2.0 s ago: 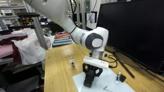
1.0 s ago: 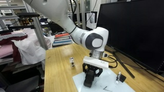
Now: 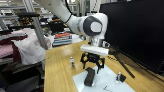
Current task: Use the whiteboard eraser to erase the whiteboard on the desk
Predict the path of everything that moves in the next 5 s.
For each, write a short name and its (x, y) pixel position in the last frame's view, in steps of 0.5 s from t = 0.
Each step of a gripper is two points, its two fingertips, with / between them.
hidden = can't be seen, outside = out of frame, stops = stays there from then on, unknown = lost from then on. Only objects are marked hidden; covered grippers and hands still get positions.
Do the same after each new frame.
black whiteboard eraser: (90, 78) (90, 78) (90, 78) (90, 78) (91, 78) (94, 81) (97, 83) (101, 87) (104, 90) (105, 91) (107, 91)
gripper: (97, 73)/(85, 69) (97, 76)/(85, 72) (96, 76)/(85, 73) (96, 78)/(85, 74) (95, 79)/(88, 77) (97, 81)/(91, 79) (100, 84)/(94, 81) (106, 89)/(99, 85) outside/(103, 86) outside/(104, 87) outside/(105, 90)

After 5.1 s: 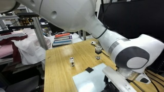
black whiteboard eraser: (107, 91) (107, 91) (101, 82) (98, 79) (102, 85) (104, 87) (105, 86) (103, 85) (99, 83) (89, 79) (79, 77)
gripper: outside/(106, 90) outside/(106, 90) (103, 84)/(98, 79) (101, 81)/(96, 76) (105, 90)/(100, 83) outside/(102, 85) (105, 91)/(103, 84) (103, 88)/(102, 80) (98, 87)/(98, 79) (90, 82)/(90, 75) (78, 80)/(77, 74)

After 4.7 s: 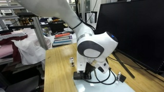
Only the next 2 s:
black whiteboard eraser: (83, 76) (76, 78) (74, 79) (74, 78) (73, 77)
gripper: (83, 79)/(82, 73) (77, 82)/(75, 76) (77, 82)/(74, 77) (79, 79)/(74, 75) (81, 76)/(72, 72)

